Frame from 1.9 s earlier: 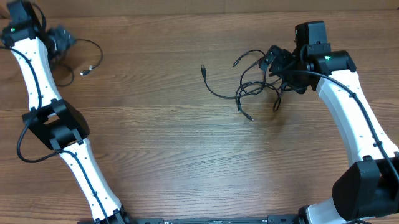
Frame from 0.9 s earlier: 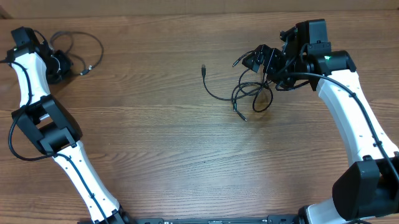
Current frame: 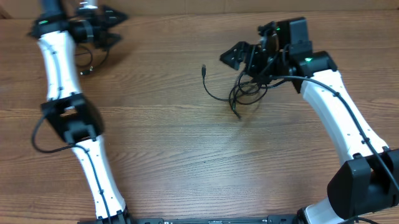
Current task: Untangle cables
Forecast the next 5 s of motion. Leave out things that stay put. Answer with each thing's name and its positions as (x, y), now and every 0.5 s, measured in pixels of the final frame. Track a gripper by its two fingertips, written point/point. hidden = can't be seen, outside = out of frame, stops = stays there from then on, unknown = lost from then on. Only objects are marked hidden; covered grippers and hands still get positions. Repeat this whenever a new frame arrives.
long black cable with silver plug: (248, 83) (241, 80) (241, 79) (241, 79) (241, 79) (238, 64) (227, 39) (223, 30) (221, 26) (224, 38) (208, 36)
black USB cable with black plugs: (234, 92) (231, 91) (231, 91) (231, 91) (231, 91) (229, 85) (220, 63) (217, 59) (215, 62) (218, 73) (213, 78)
robot's left gripper: (122, 36)/(129, 17) (195, 55)/(208, 48) (216, 55)/(223, 48) (229, 64)/(236, 58) (231, 64)/(234, 62) (222, 49)/(222, 49) outside outside outside outside outside
robot's right gripper: (223, 59)/(244, 70) (216, 44)/(233, 58) (214, 42)/(232, 59) (217, 35)/(236, 52) (218, 33)/(236, 51) (247, 40)/(264, 60) (251, 46)/(271, 64) (251, 48)/(272, 65) (251, 52)/(272, 70) (251, 54)/(272, 72) (249, 55)/(271, 73)

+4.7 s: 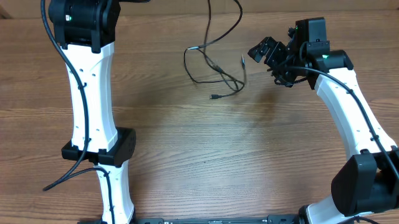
long black cable with silver plug: (218, 36) (201, 36) (178, 45) (148, 67) (122, 84) (100, 93) (97, 96) (89, 100) stops
black USB cable with black plugs: (216, 75) (211, 80) (205, 90) (199, 99) stops
robot's left gripper: outside outside outside (119, 11)/(119, 11) (52, 53)/(52, 53) (3, 107)/(13, 93) (74, 97)/(93, 78) (133, 99)/(152, 86) (151, 106)/(165, 96) (149, 97)/(163, 87) (140, 102)/(154, 91)
robot's right gripper: (251, 54)/(272, 72) (242, 58)/(265, 73) (235, 60)/(258, 75) (235, 59)/(258, 73) (218, 78)/(244, 86) (218, 77)/(244, 85) (217, 75)/(243, 83) stops

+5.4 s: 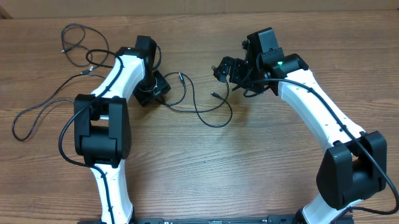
black USB cable with black plugs: (198, 99) (196, 99) (195, 99) (194, 99) (194, 99) (194, 99) (194, 99) (194, 99) (199, 99) (206, 99) (206, 98)
robot's left gripper: (148, 103)/(163, 94) (139, 103)/(152, 93) (139, 100)/(151, 89) (141, 103)/(153, 93) (142, 101)/(154, 92) (131, 99)/(144, 89) (132, 99)/(146, 90) (137, 102)/(149, 94) (152, 103)/(162, 96) (166, 105)/(177, 99) (157, 100)/(168, 94)

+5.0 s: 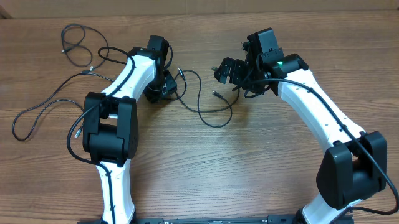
long black cable with silver plug: (89, 100) (91, 100) (83, 98) (70, 98) (46, 104) (32, 111) (34, 112) (39, 113) stops
black USB cable with black plugs: (206, 98) (206, 98) (201, 100) (198, 101) stops
robot's left gripper: (157, 100)/(168, 94) (157, 104)/(157, 104) (135, 90)/(135, 90) (119, 91)/(119, 91) (73, 104)/(73, 104) (44, 109)/(45, 109) (33, 110)/(48, 95) (89, 92)/(107, 76) (142, 83)/(169, 79) (154, 72)/(180, 71) (157, 93)/(175, 92)
robot's right gripper: (218, 76)/(243, 84) (217, 76)/(243, 84) (218, 76)/(243, 84) (218, 76)/(243, 84) (218, 77)/(244, 85) (217, 76)/(243, 84) (217, 76)/(243, 84) (219, 73)/(245, 81) (260, 66)/(285, 80) (266, 65)/(291, 80) (266, 65)/(291, 80)

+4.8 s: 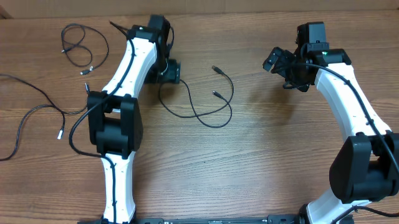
black USB cable with black plugs: (198, 101) (198, 101) (188, 101) (177, 100) (163, 104) (149, 109) (146, 110) (146, 110) (136, 118) (119, 131) (105, 142)
robot's left gripper: (156, 85)/(175, 85) (155, 94)/(171, 94) (160, 98)/(160, 98) (123, 94)/(124, 94) (77, 121)/(77, 120) (69, 132)/(80, 121) (98, 132)/(120, 114) (95, 133)/(113, 118) (100, 132)/(101, 132) (74, 168)/(75, 168) (39, 183)/(39, 182)

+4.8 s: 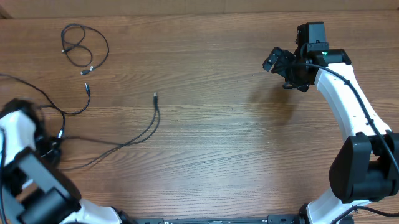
black USB cable with black plugs: (108, 139) (100, 146) (94, 151) stops
robot's left gripper: (55, 173)/(55, 173) (42, 186)/(50, 159) (97, 132)/(117, 113) (121, 103)/(155, 98) (123, 100)/(159, 97) stops
robot's right gripper: (266, 65)/(291, 80) (266, 65)/(291, 80) (266, 65)/(291, 80) (263, 61)/(286, 77) (257, 64)/(279, 79) (264, 74)/(291, 88) (275, 116)/(312, 118) (289, 120)/(329, 120) (300, 116)/(340, 111) (283, 131)/(319, 121) (277, 128)/(311, 119)

